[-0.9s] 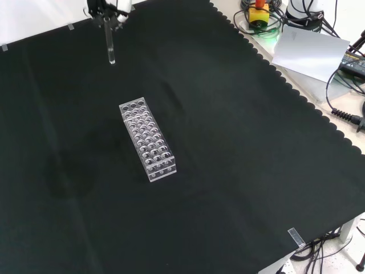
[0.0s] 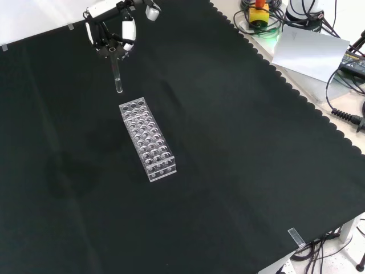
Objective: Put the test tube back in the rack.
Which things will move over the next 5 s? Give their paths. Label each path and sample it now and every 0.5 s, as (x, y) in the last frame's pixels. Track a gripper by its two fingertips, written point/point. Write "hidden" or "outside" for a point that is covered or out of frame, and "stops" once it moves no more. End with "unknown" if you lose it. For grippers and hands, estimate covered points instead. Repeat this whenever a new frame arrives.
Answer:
clear test tube: (116, 70) (117, 79) (120, 84) (122, 88) (124, 92) (125, 96) (126, 99) stops
black and white robot gripper: (106, 55)/(120, 56) (107, 66)/(122, 66) (110, 71)/(125, 71) (113, 77)/(127, 76) (116, 82)/(129, 82) (117, 87)/(131, 86) (118, 90)/(132, 89) (119, 91)/(133, 90) (122, 91)/(136, 90) (122, 91)/(136, 90) (116, 93)/(131, 92)

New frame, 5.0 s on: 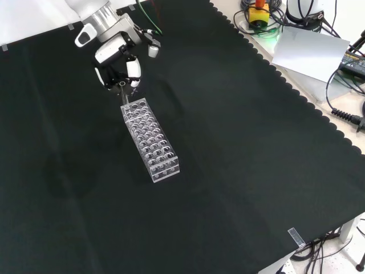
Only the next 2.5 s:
clear test tube: (125, 99) (127, 101) (128, 103) (131, 107) stops
clear plastic test tube rack: (150, 140) (150, 140) (151, 141) (154, 143) stops
black and white robot gripper: (116, 93)/(131, 92) (118, 94)/(132, 92) (120, 96)/(133, 95) (124, 102)/(137, 100) (123, 105)/(139, 101) (108, 105)/(136, 100)

